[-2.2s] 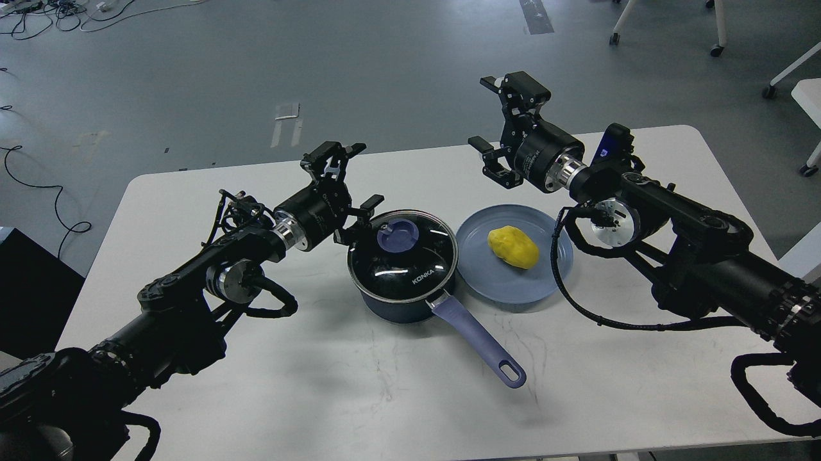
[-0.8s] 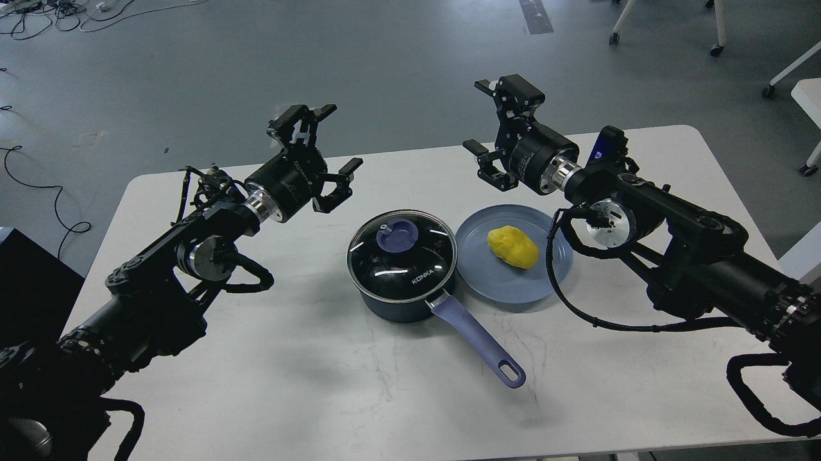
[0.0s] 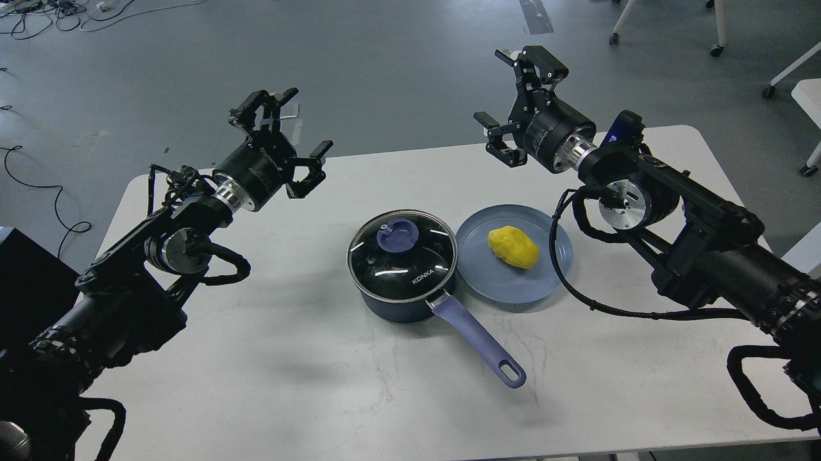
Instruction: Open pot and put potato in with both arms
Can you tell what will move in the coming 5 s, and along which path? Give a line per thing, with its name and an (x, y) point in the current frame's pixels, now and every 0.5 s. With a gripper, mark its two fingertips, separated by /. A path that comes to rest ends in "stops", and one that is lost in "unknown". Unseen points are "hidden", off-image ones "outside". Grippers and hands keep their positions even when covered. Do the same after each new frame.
robot's left gripper: (294, 89)/(328, 137) (290, 73)/(328, 121) (255, 14)/(281, 66) (334, 61)/(308, 74) (397, 208)/(364, 167) (403, 250)/(374, 206) (420, 256)/(393, 214) (420, 261)/(393, 219) (422, 263)/(394, 222) (426, 254)/(408, 231) (422, 251)/(405, 229)
robot's right gripper: (495, 51)/(474, 109) (508, 49)/(485, 108) (521, 52)/(497, 110) (573, 41)/(549, 99) (625, 34)/(599, 92) (646, 53)/(618, 108) (640, 62)/(614, 117) (640, 64)/(615, 119) (643, 64)/(618, 119) (649, 63)/(624, 118) (653, 65)/(627, 120)

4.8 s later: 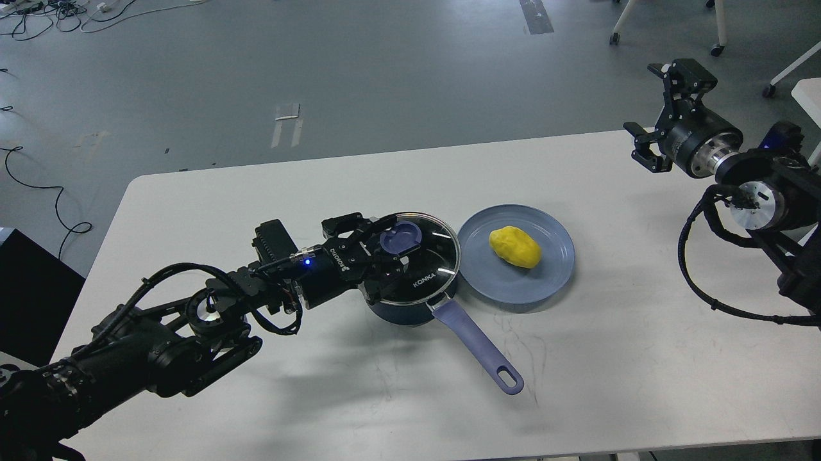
glass pot lid with blue knob: (407, 257) (404, 253) (398, 244) (392, 234) (366, 214) (304, 214) (285, 227) (270, 242) (266, 258) (269, 274) (275, 278)
robot's left gripper: (423, 253)/(406, 230) (420, 243)/(403, 221) (412, 238)/(394, 216) (404, 226)/(386, 203) (369, 204)/(351, 180) (313, 203)/(293, 180) (291, 223)/(271, 203) (282, 233)/(262, 214) (279, 248)/(259, 230) (281, 261)/(260, 245) (289, 265)/(267, 251)

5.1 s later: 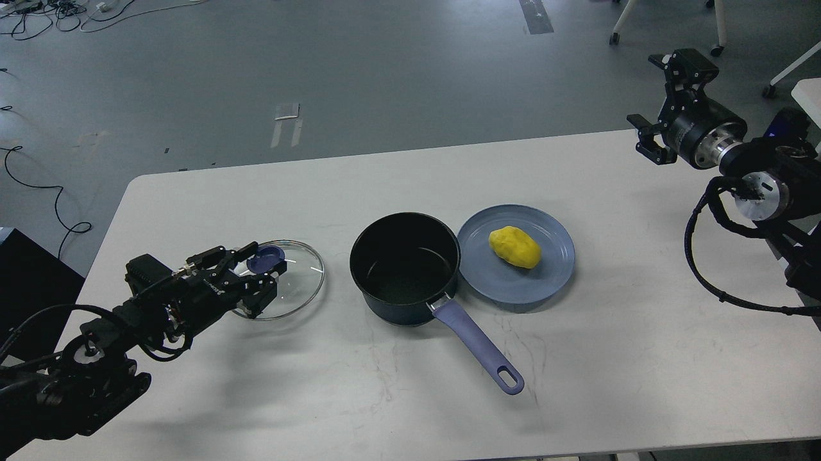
robot's left gripper: (290, 266)/(268, 251) (293, 274)/(268, 257) (300, 285)/(264, 262) (299, 256)/(262, 238) (277, 182)/(239, 177) (234, 84)/(229, 121) (255, 37)/(276, 90) (270, 26)/(303, 86) (274, 31)/(306, 91) (268, 34)/(301, 94) (264, 35)/(297, 94)
robot's right gripper: (651, 55)/(629, 111) (652, 55)/(629, 111) (653, 55)/(630, 111) (650, 56)/(628, 112) (650, 53)/(628, 109) (634, 54)/(616, 110) (602, 35)/(599, 90) (564, 49)/(576, 95) (534, 93)/(563, 119) (478, 146)/(517, 147) (495, 172)/(534, 153)

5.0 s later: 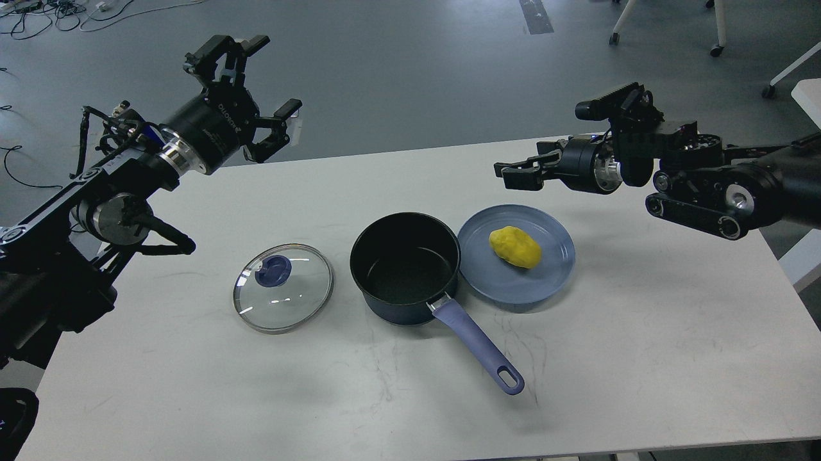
yellow potato: (516, 247) (516, 247) (516, 247) (516, 247) (516, 247) (493, 204) (453, 175) (390, 236) (402, 256) stops
robot's left gripper: (264, 35)/(297, 94) (263, 41)/(296, 99) (266, 41)/(299, 99) (263, 40)/(296, 99) (261, 41)/(295, 100) (260, 42)/(294, 101) (263, 42)/(296, 101) (253, 40)/(287, 99) (255, 41)/(288, 100) (284, 63)/(316, 119) (298, 89)/(329, 141)
robot's right gripper: (495, 172)/(535, 154) (503, 219)/(541, 202) (493, 244)/(530, 226) (491, 249)/(525, 231) (501, 247)/(513, 240) (492, 218)/(503, 212) (432, 164)/(442, 156) (372, 260)/(401, 223) (353, 235)/(390, 209) (416, 50)/(432, 99) (485, 55)/(478, 113)

